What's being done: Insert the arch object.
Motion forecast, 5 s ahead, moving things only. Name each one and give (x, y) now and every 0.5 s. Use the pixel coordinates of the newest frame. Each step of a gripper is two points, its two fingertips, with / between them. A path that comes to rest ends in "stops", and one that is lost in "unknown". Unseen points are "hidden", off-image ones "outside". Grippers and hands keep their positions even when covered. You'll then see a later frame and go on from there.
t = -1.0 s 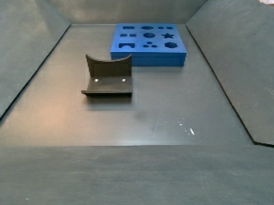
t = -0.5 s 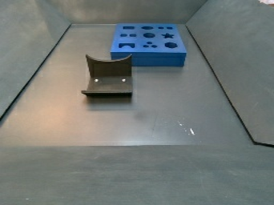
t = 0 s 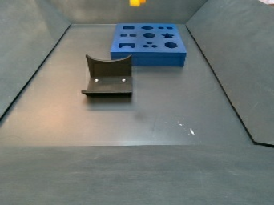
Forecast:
yellow arch block: (137, 0) (134, 3) (134, 8) (129, 15) (125, 25) (126, 27) (126, 29) (126, 30) (126, 30) (127, 35) (127, 42)
robot gripper: outside outside (134, 1)/(134, 0) (130, 9)/(129, 5) (125, 19)/(125, 15) (125, 22)/(125, 17) (125, 23)/(125, 19) (126, 24)/(126, 20) (126, 24)/(126, 20) (127, 30)/(127, 25) (127, 38)/(127, 33)

